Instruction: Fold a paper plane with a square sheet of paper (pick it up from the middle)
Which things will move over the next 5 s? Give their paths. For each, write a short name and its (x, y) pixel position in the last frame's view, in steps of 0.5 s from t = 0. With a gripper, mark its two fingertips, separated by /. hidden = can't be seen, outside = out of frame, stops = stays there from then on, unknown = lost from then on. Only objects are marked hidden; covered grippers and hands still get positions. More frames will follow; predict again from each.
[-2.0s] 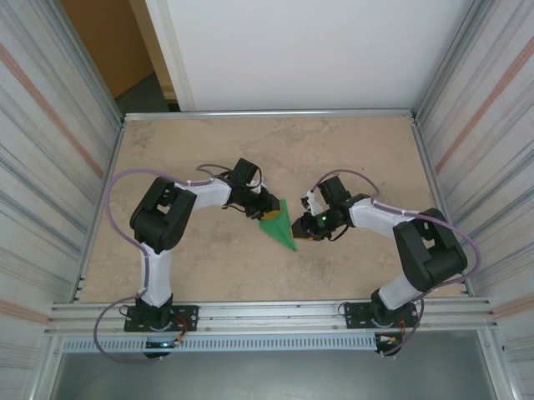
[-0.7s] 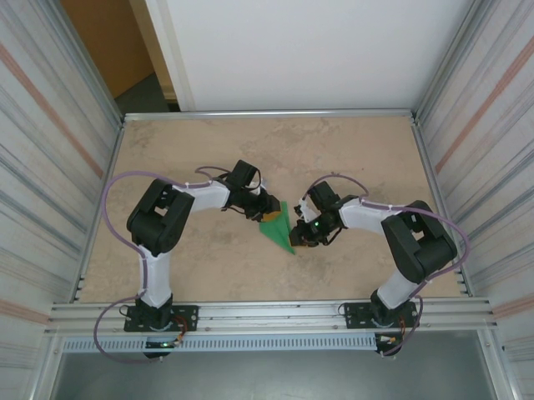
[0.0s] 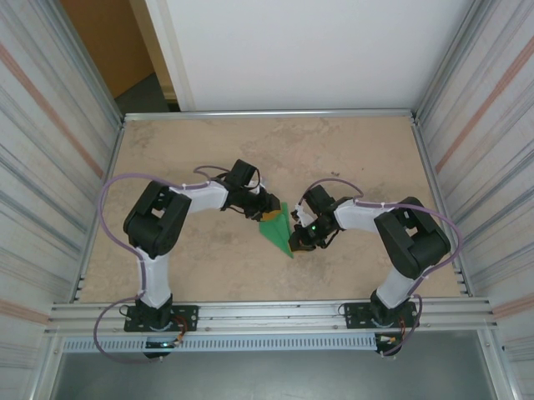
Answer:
robot's left gripper: (276, 216)/(281, 212) (273, 217)/(279, 213) (278, 222)/(283, 219) (285, 223)/(287, 222) (287, 222)/(289, 222) (288, 222)/(290, 221) (288, 224)/(289, 223) (288, 224)/(290, 223) (288, 224)/(289, 223) (286, 222)/(288, 221) (282, 219)/(284, 218)
robot's right gripper: (290, 250)/(290, 250) (290, 250)/(290, 250) (291, 249)/(291, 249) (291, 249)/(292, 249) (291, 248)/(292, 249) (291, 248)/(292, 249) (291, 248)/(293, 248) (297, 233)/(302, 235) (286, 244)/(288, 244) (290, 245)/(291, 245) (291, 231)/(295, 232)

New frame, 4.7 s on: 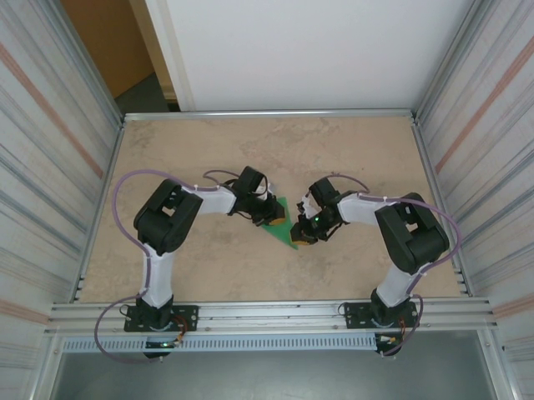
robot's right gripper: (291, 241)/(293, 241) (292, 235)/(297, 236) (291, 240)/(295, 241) (291, 244)/(293, 245) (289, 249)/(291, 250) (290, 238)/(295, 239) (290, 246)/(292, 247) (291, 248)/(292, 248) (291, 248)/(292, 248) (289, 230)/(295, 230) (282, 234)/(282, 234)

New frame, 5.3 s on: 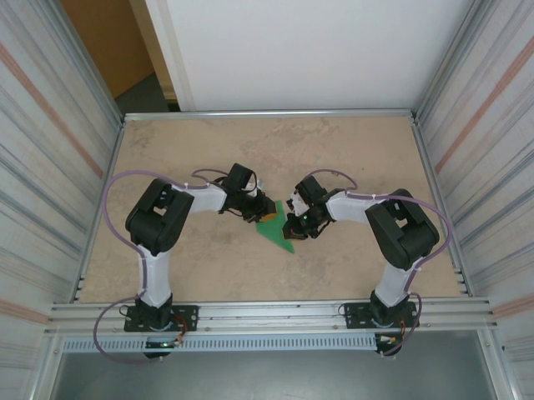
green folded paper: (272, 223) (272, 223) (272, 223) (273, 222) (274, 221) (274, 219) (269, 197) (270, 180) (272, 176) (271, 175) (267, 173)
robot's left gripper: (274, 216)/(277, 214) (281, 223)/(283, 222) (269, 213)/(271, 212) (245, 192)/(248, 190) (247, 207)/(256, 199) (252, 218)/(262, 209) (257, 202)/(266, 194) (272, 192)/(277, 189) (276, 189)/(279, 188) (278, 190)/(278, 190) (272, 189)/(273, 188)
robot's right gripper: (284, 238)/(285, 238) (285, 238)/(285, 238) (285, 238)/(285, 238) (284, 237)/(286, 237) (286, 210)/(295, 212) (279, 217)/(283, 218) (279, 190)/(279, 190) (276, 177)/(276, 177) (278, 174)/(278, 174) (282, 171)/(285, 174) (305, 169)/(313, 174)

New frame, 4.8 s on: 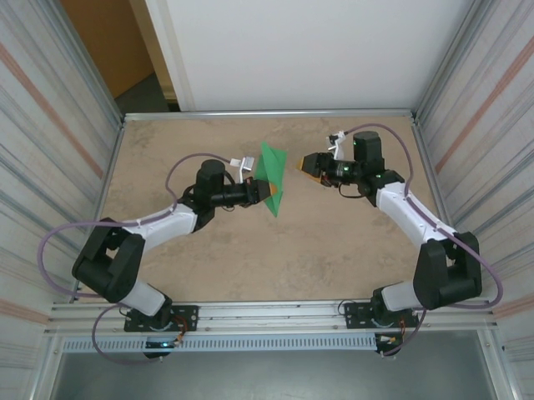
green folded paper: (270, 176) (258, 174) (242, 190) (248, 198) (252, 201) (255, 204) (260, 201) (264, 194) (276, 197) (285, 207) (285, 206)
robot's left gripper: (276, 191)/(277, 191) (262, 188)/(263, 189) (241, 205)/(242, 206) (247, 213)/(251, 216) (254, 215)/(262, 220) (259, 204)/(274, 209) (236, 216)/(251, 213) (251, 201)/(252, 201) (271, 198)/(272, 199) (281, 206)/(282, 207) (281, 206)/(282, 206)
robot's right gripper: (297, 166)/(303, 171) (320, 172)/(330, 178) (330, 180)/(340, 188) (332, 184)/(342, 192) (332, 184)/(342, 192) (322, 190)/(334, 197) (307, 196)/(320, 201) (305, 196)/(318, 202) (320, 193)/(331, 200) (328, 197)/(337, 204) (311, 211)/(312, 212)

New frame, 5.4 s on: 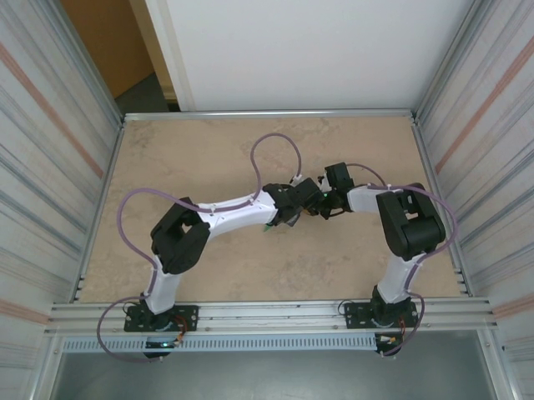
green folded paper: (285, 203) (285, 201) (285, 203) (283, 206) (282, 207) (282, 207) (281, 207) (276, 182) (277, 195) (279, 201) (281, 203)
robot's left gripper: (281, 204)/(282, 205) (286, 207)/(287, 207) (291, 211)/(293, 212) (287, 211)/(296, 216) (264, 203)/(279, 205) (242, 205)/(262, 201) (230, 218)/(251, 210) (225, 210)/(241, 198) (233, 211)/(244, 200) (258, 215)/(262, 212) (268, 215)/(268, 215)
robot's right gripper: (298, 206)/(298, 206) (290, 202)/(290, 202) (293, 204)/(293, 204) (297, 204)/(298, 205) (306, 199)/(310, 203) (285, 203)/(299, 208) (275, 208)/(280, 209) (276, 188)/(276, 188) (276, 202)/(276, 202) (283, 207)/(283, 207) (283, 208)/(283, 208)

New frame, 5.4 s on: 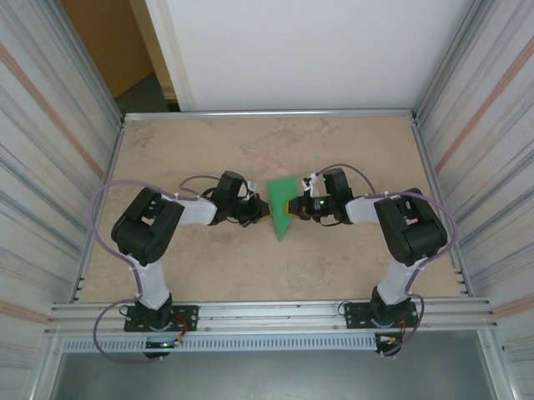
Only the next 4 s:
robot's left gripper: (271, 214)/(272, 214) (267, 216)/(272, 213) (271, 212)/(273, 211) (275, 215)/(275, 215) (274, 220)/(274, 220) (272, 220)/(275, 218) (270, 214)/(280, 215) (277, 217)/(287, 226) (275, 216)/(283, 226)
robot's right gripper: (284, 210)/(284, 210) (285, 214)/(285, 214) (284, 214)/(284, 214) (283, 214)/(285, 216) (291, 206)/(295, 209) stops

